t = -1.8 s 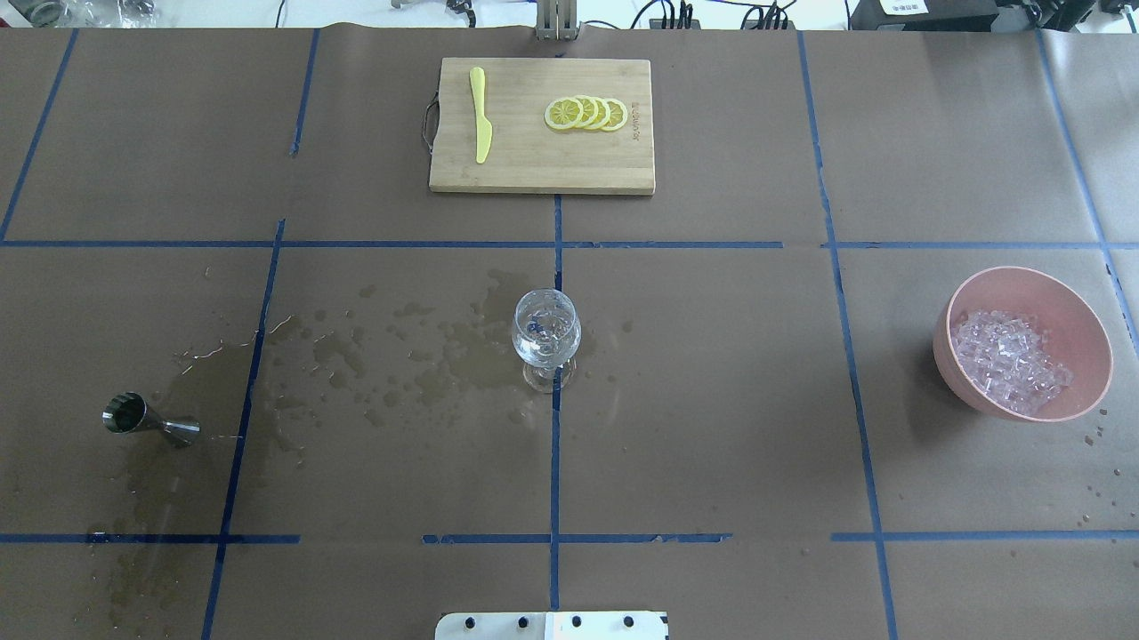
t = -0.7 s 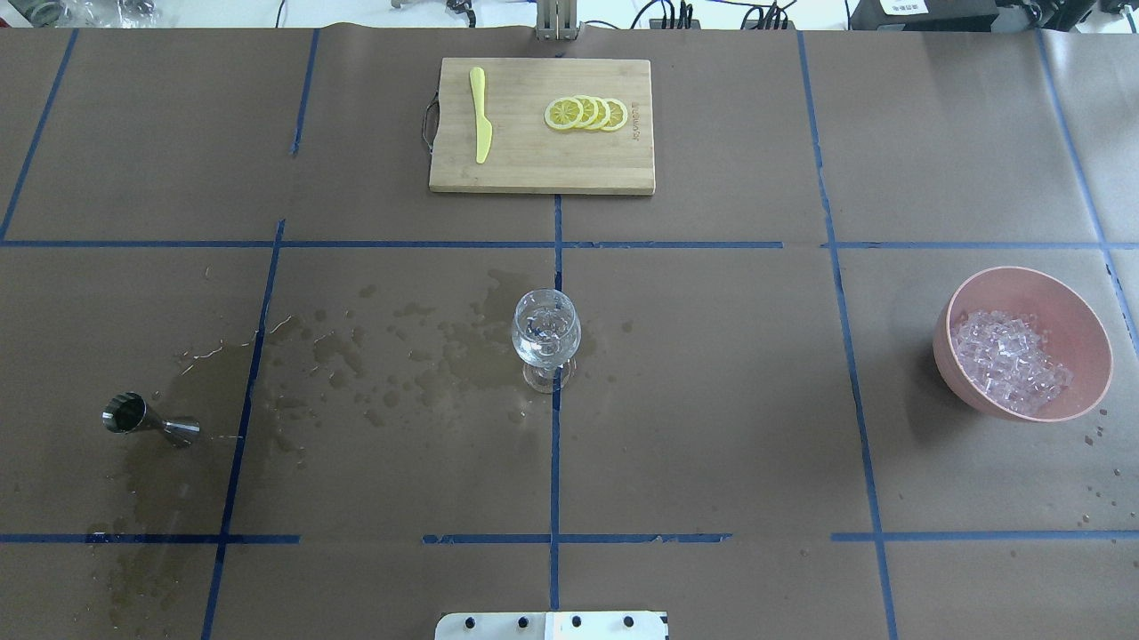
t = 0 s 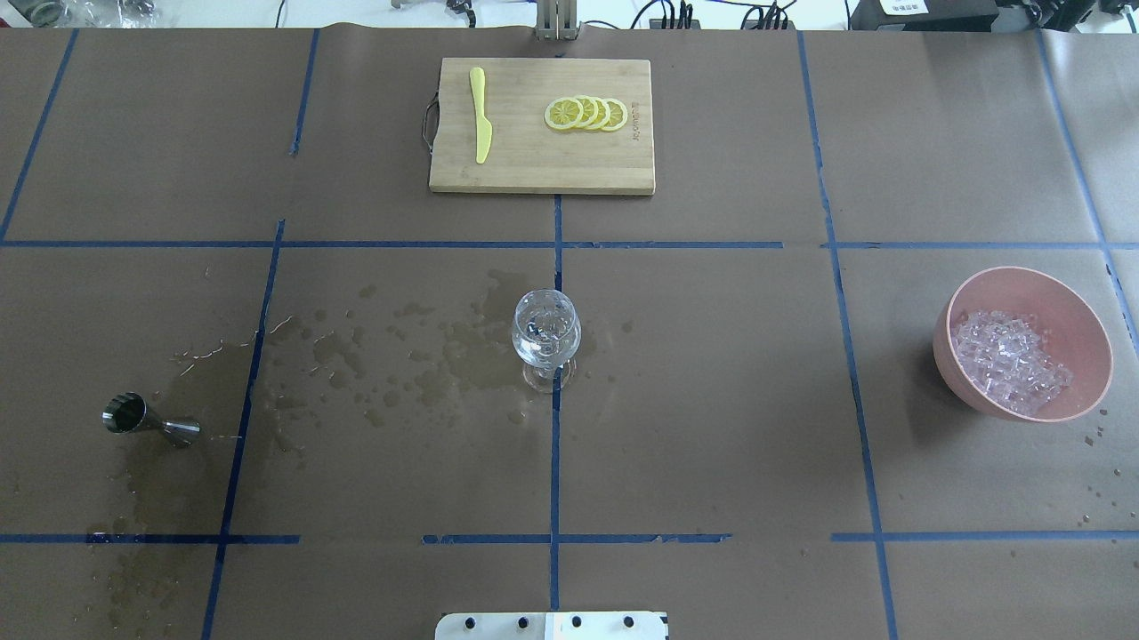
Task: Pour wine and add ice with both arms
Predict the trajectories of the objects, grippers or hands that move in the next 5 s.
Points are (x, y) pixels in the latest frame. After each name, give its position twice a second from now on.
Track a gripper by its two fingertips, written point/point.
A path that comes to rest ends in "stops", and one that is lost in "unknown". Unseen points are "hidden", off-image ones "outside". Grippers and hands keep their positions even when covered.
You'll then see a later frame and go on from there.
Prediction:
robot's left gripper: outside outside outside outside/(26, 373) outside/(42, 385) (27, 409)/(90, 433) (55, 444)/(113, 474) (86, 457)/(148, 488) (99, 455)/(165, 483) (100, 446)/(166, 470) (107, 432)/(174, 453)

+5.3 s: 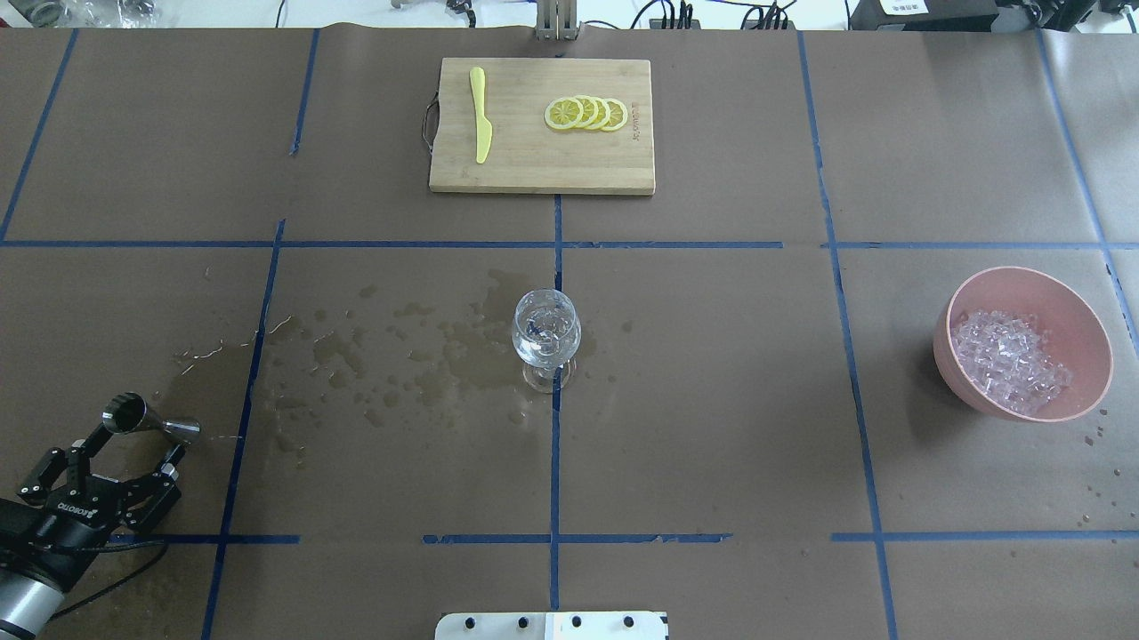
steel jigger: (150, 421) (150, 421) (150, 421) (151, 418) (154, 413) (157, 409) (253, 380) (353, 350) (442, 323) (473, 313) (491, 301)
robot's left gripper: (112, 423)/(179, 442) (118, 408)/(184, 424) (127, 408)/(185, 421) (152, 407)/(182, 415) (156, 407)/(173, 412) (167, 400)/(183, 405) (260, 370)/(276, 376) (367, 335)/(383, 342) (442, 305)/(458, 314) (459, 296)/(475, 306) (473, 279)/(486, 291)

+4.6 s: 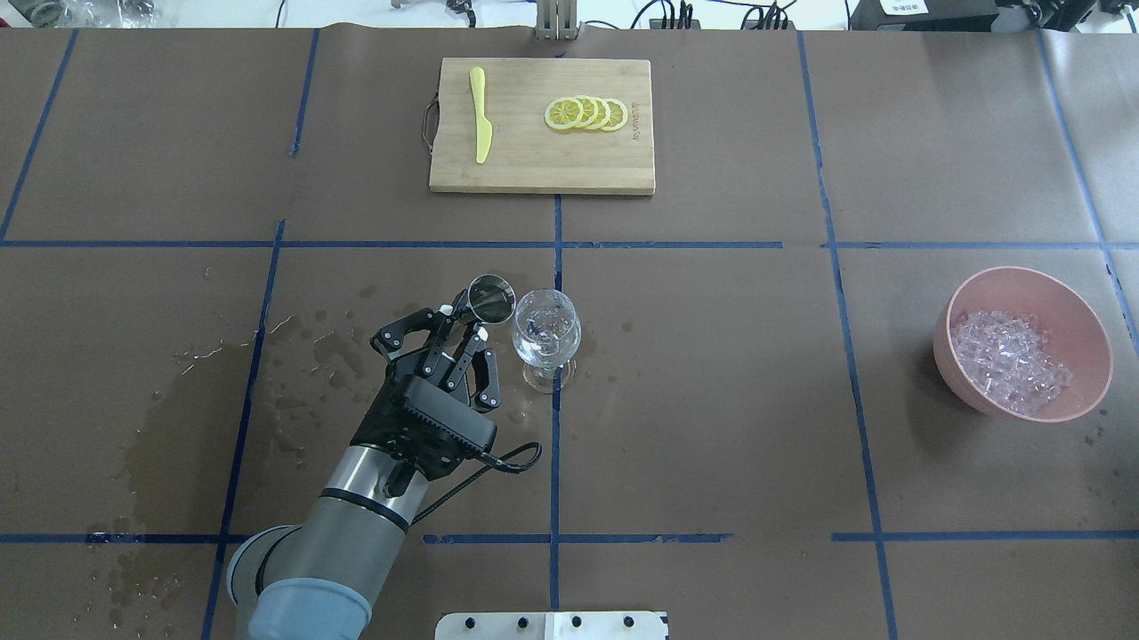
steel jigger: (479, 311) (495, 298) (492, 287) (486, 273) (480, 268) (477, 266) (458, 267) (447, 268) stops
robot's left gripper: (465, 293)/(480, 304) (475, 276)/(487, 288) (489, 268)/(497, 281) (486, 250)/(490, 263) (482, 242)/(481, 255) (479, 239)/(478, 253) (452, 242)/(458, 256) (438, 240)/(450, 254) stops

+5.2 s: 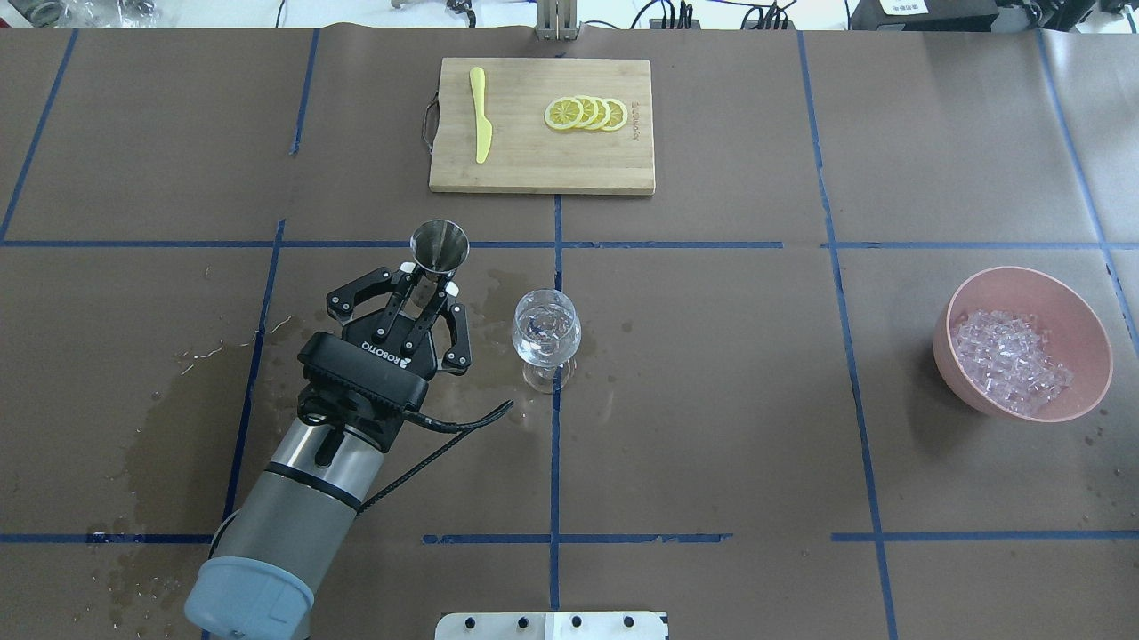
steel jigger: (436, 265) (326, 307) (199, 337) (155, 365) (124, 388) (121, 403) (130, 413) (139, 423) (145, 434) (142, 446) (142, 446)
robot's left gripper: (432, 249)/(451, 258) (336, 285)/(353, 295) (199, 314)/(216, 324) (148, 346)/(164, 356) (136, 378)/(151, 385) (138, 398)/(152, 405) (146, 411)/(159, 418) (160, 417)/(173, 424) (161, 421)/(176, 429) (156, 420)/(181, 434) (139, 419)/(183, 445)

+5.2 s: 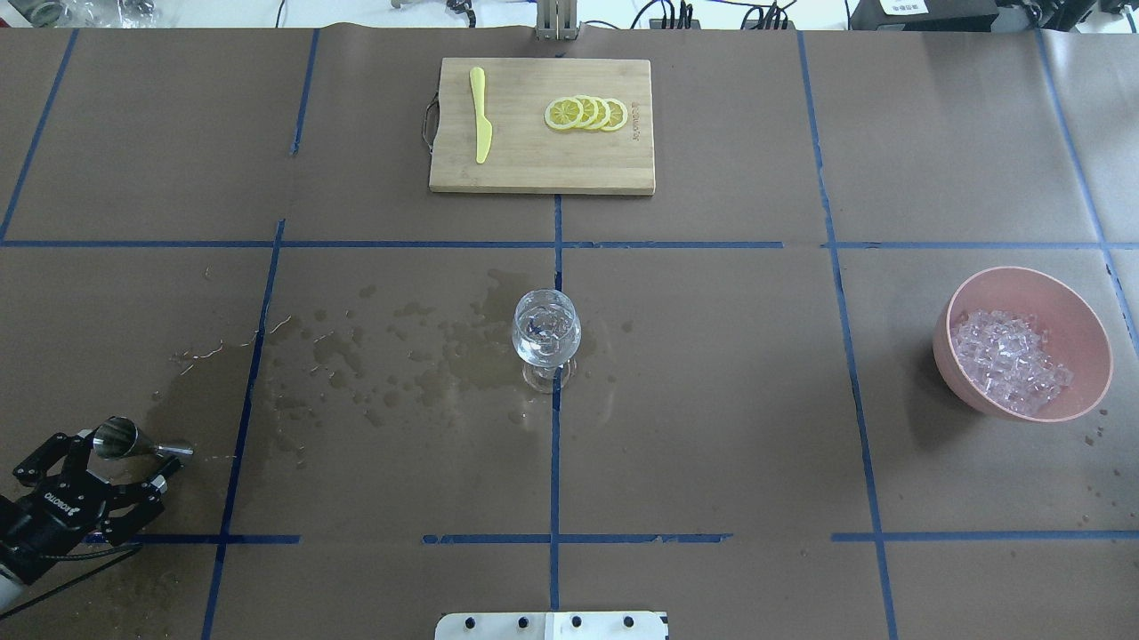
robot's left gripper: (122, 423)/(178, 458) (99, 444)/(147, 489) (28, 454)/(72, 507) outside/(46, 462) outside/(30, 395) outside/(17, 332) outside/(20, 278) outside/(24, 267) outside/(23, 282) outside outside
robot's right gripper: outside outside outside outside outside outside outside outside (1038, 315)/(1102, 307) (1000, 331)/(1065, 328) (987, 340)/(1045, 338)

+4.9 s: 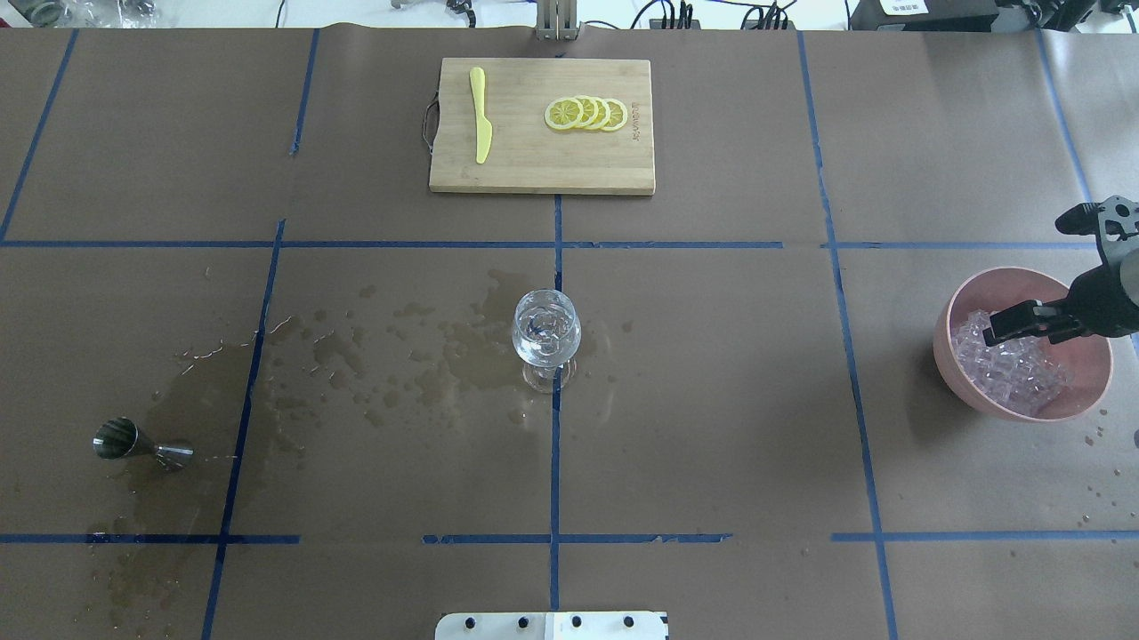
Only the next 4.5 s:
clear ice cube: (990, 341) (988, 339) (969, 322) (837, 284) (672, 273) (597, 295) (534, 316) (546, 329) stops
robot's right gripper: (989, 338)/(1049, 336) (990, 343)/(1013, 341) (972, 323)/(991, 322) (836, 253)/(856, 258) (622, 265)/(645, 274) (534, 276)/(557, 285) (517, 285)/(563, 302) (666, 245)/(743, 269) (950, 208)/(1026, 205) outside

